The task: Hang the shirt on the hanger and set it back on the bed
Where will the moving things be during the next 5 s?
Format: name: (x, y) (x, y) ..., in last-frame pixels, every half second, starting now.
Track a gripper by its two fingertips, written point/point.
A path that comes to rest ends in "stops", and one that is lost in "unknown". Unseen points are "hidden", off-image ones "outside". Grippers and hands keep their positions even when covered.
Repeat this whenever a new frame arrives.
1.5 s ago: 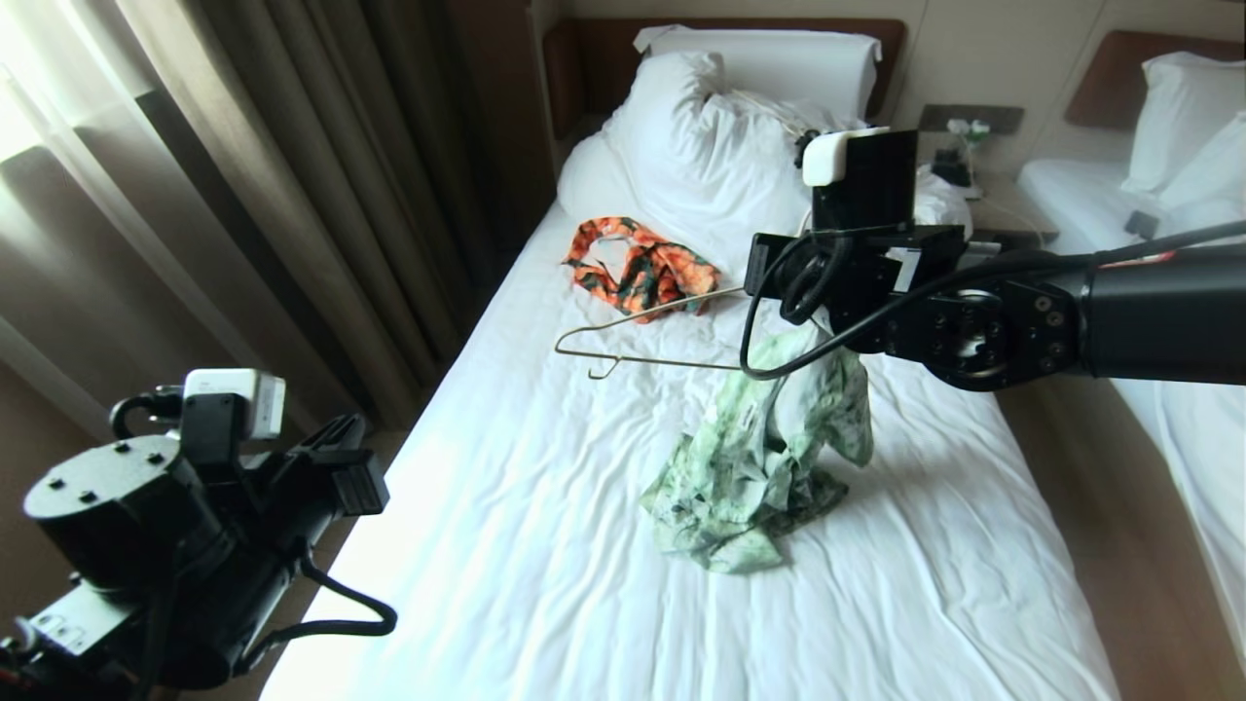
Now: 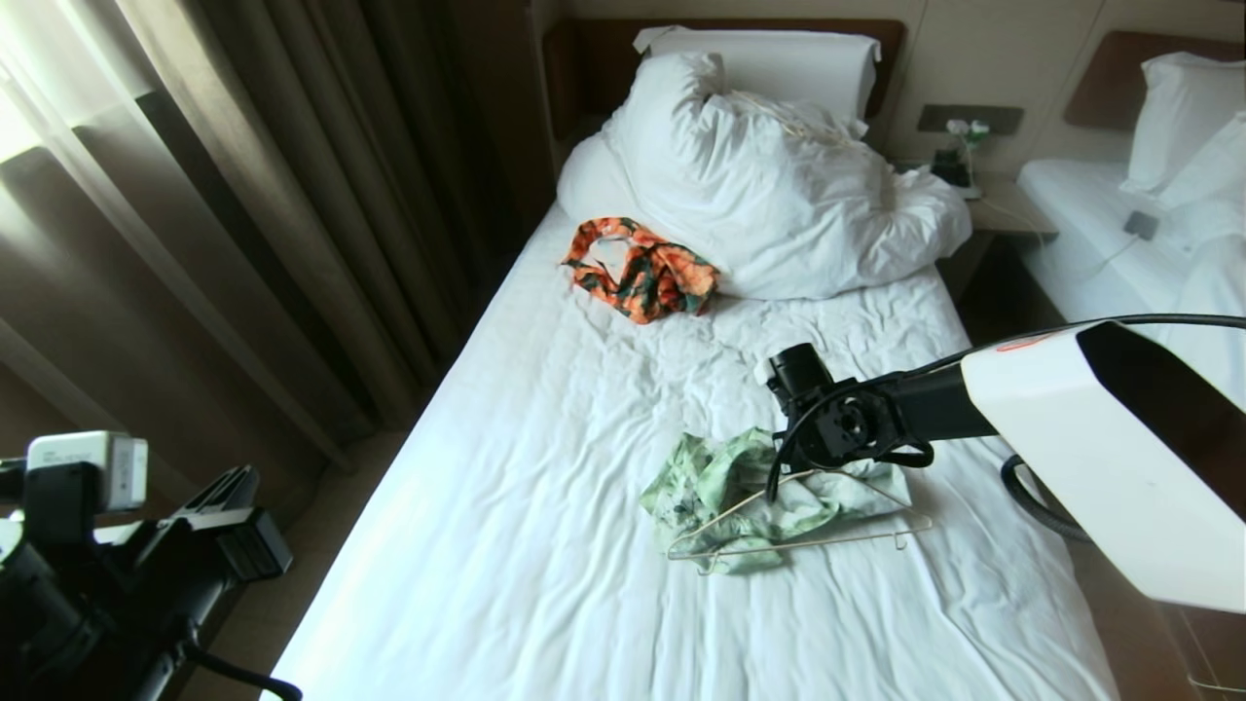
robot's left gripper: (240, 480)/(243, 479) (235, 459)/(237, 459) (192, 443)/(194, 443) (107, 419)/(110, 418) outside outside outside outside outside outside outside
robot's right gripper: (811, 444)/(812, 444) (789, 446)/(803, 441) (792, 484)/(841, 467) (875, 470)/(879, 469) (1050, 411)/(1052, 411) (1175, 278)/(1176, 279) outside outside outside outside outside

